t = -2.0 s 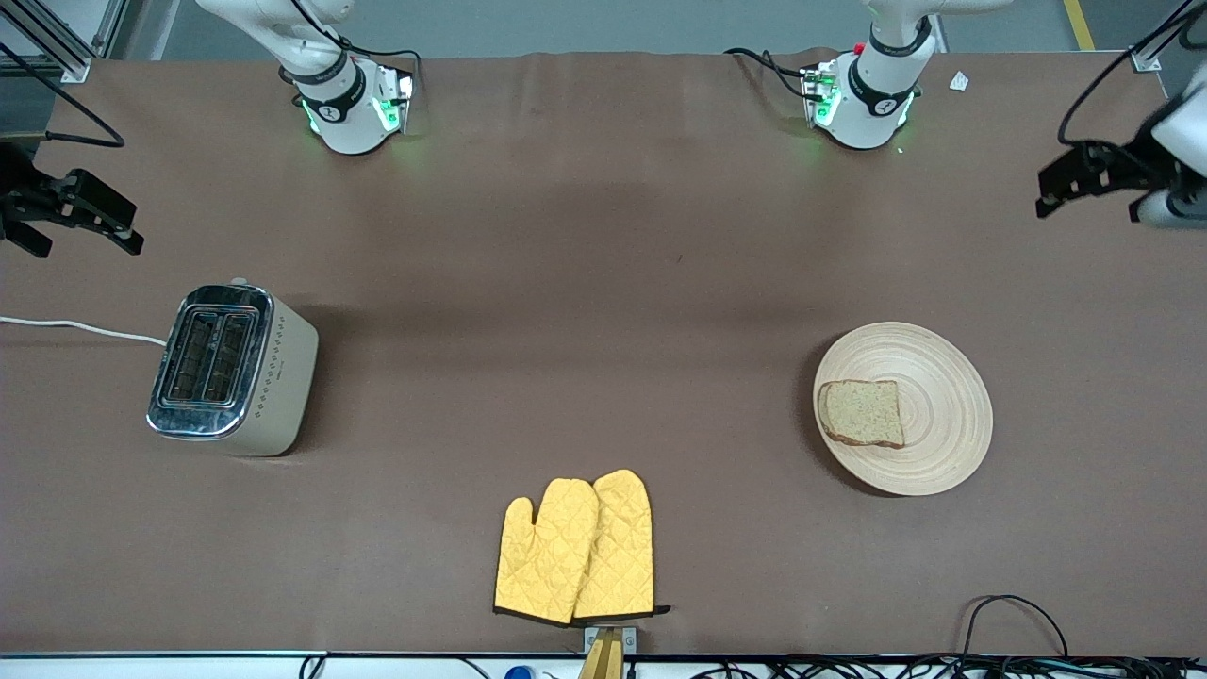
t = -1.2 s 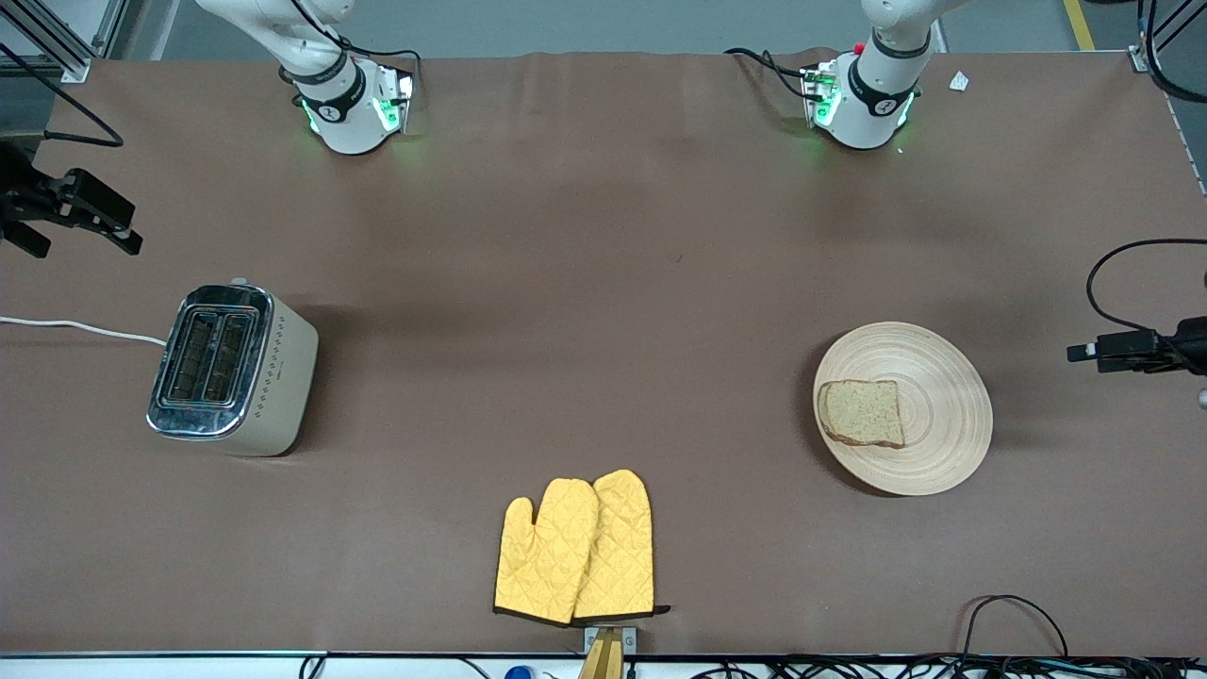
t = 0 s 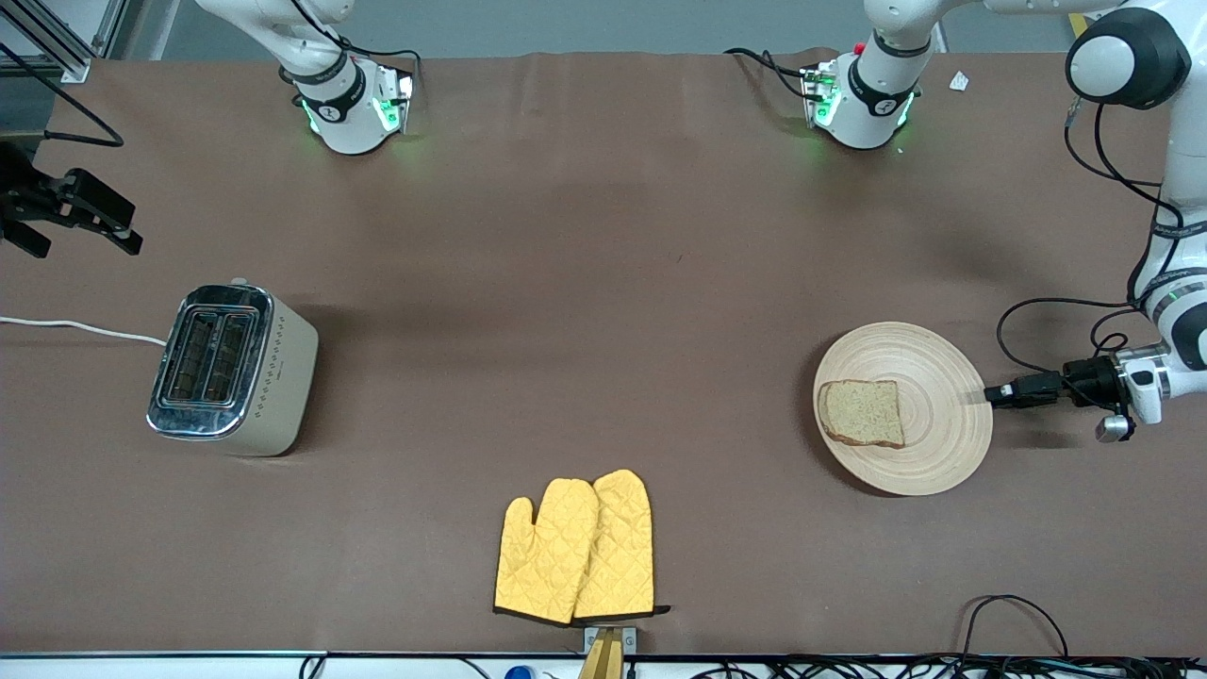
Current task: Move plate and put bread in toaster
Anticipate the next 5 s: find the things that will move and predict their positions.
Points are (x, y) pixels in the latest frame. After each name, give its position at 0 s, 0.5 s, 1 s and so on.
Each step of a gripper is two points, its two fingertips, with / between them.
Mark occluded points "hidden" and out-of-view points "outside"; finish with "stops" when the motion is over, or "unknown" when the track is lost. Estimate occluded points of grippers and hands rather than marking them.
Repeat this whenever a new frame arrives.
round wooden plate: (903, 407) (899, 407) (860, 409) (766, 406) (664, 391) (561, 376) (494, 366) stops
slice of bread: (862, 413) (857, 413) (817, 412) (726, 406) (625, 392) (524, 379) (458, 370) stops
robot's left gripper: (987, 396)/(988, 404) (963, 404)/(963, 408) (933, 412)/(933, 413) (803, 425)/(803, 426) (641, 402)/(643, 404) (553, 366)/(555, 367) (559, 387)/(581, 392) (669, 431)/(706, 431) (787, 353)/(849, 354) (950, 276)/(1036, 271) (1044, 219)/(1135, 219)
robot's right gripper: (51, 251)/(136, 248) (51, 251)/(136, 248) (53, 251)/(138, 248) (53, 251)/(139, 248) (51, 249)/(135, 247) (31, 217)/(117, 216) (68, 209)/(144, 208) (218, 305)/(275, 307) (352, 365)/(402, 368) (391, 354)/(439, 354) (402, 355)/(445, 357)

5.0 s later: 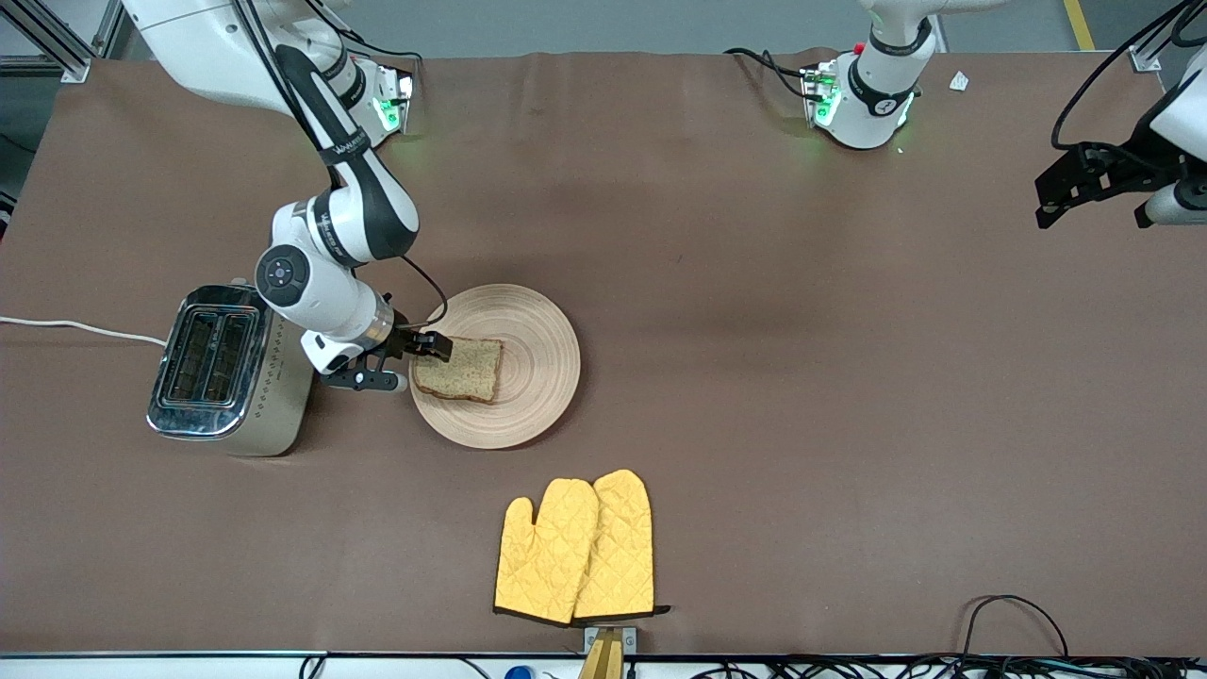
slice of bread: (458, 370) (458, 370) (458, 370) (458, 370) (458, 370) (467, 369) (453, 347) (363, 297) (290, 282) (249, 299) (216, 316)
robot's left gripper: (1044, 221)/(1135, 221) (1031, 215)/(1119, 213) (1031, 214)/(1119, 212) (1030, 213)/(1118, 211) (1029, 213)/(1117, 211) (1021, 210)/(1110, 210) (1024, 210)/(1113, 209) (1025, 212)/(1114, 210) stops
robot's right gripper: (401, 355)/(445, 357) (414, 354)/(441, 357) (410, 356)/(429, 358) (414, 358)/(426, 360) (416, 364)/(425, 365) (421, 364)/(422, 364) (429, 332)/(431, 332) (312, 282)/(314, 283) (251, 250)/(253, 251) (223, 264)/(225, 265) (193, 273)/(195, 274)

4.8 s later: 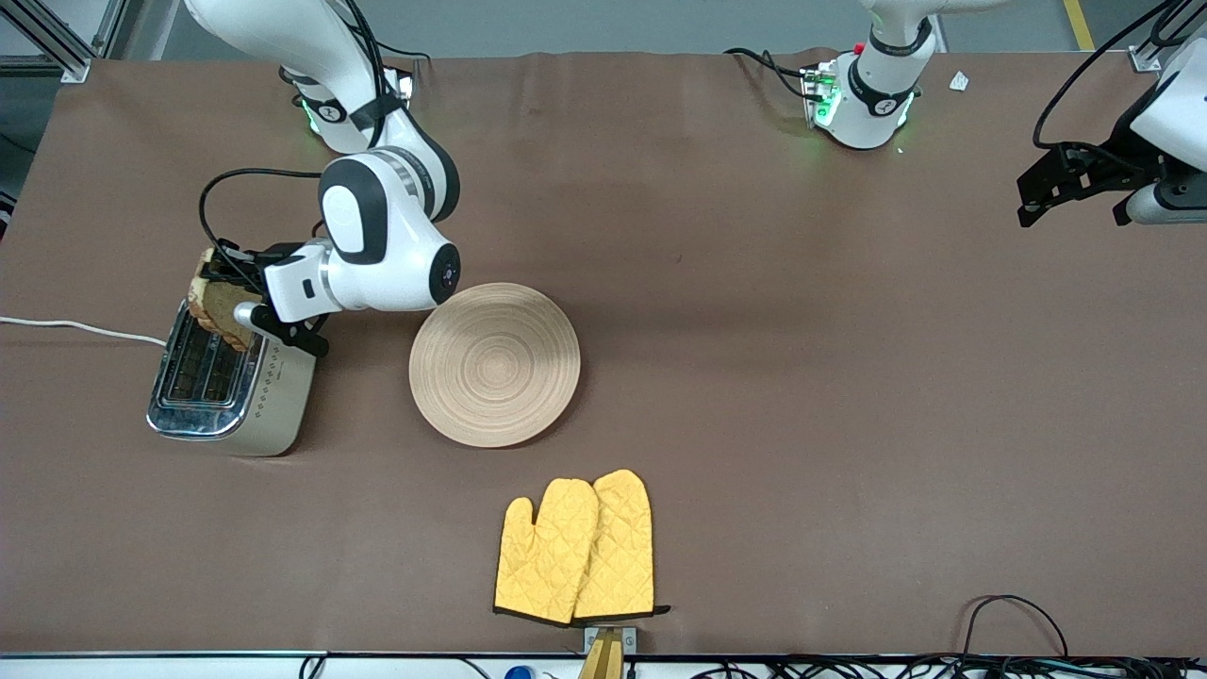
slice of bread: (223, 309) (204, 328) (194, 346) (199, 359) (206, 363) (214, 366) stops
robot's left gripper: (1026, 219)/(1113, 218) (1028, 218)/(1116, 217) (1028, 220)/(1116, 218) (1025, 228)/(1113, 227) (1021, 237)/(1107, 236) (1020, 236)/(1107, 236) (1023, 235)/(1110, 234) (1021, 237)/(1108, 236) (1022, 237)/(1109, 236) (1049, 237)/(1143, 233) unknown
robot's right gripper: (203, 270)/(205, 271) (177, 289)/(179, 289) (176, 314)/(178, 315) (180, 327)/(182, 328) (177, 332)/(194, 339) (166, 321)/(225, 348) (183, 283)/(250, 318) (164, 221)/(235, 263) (34, 165)/(117, 194) (20, 207)/(104, 219) unknown

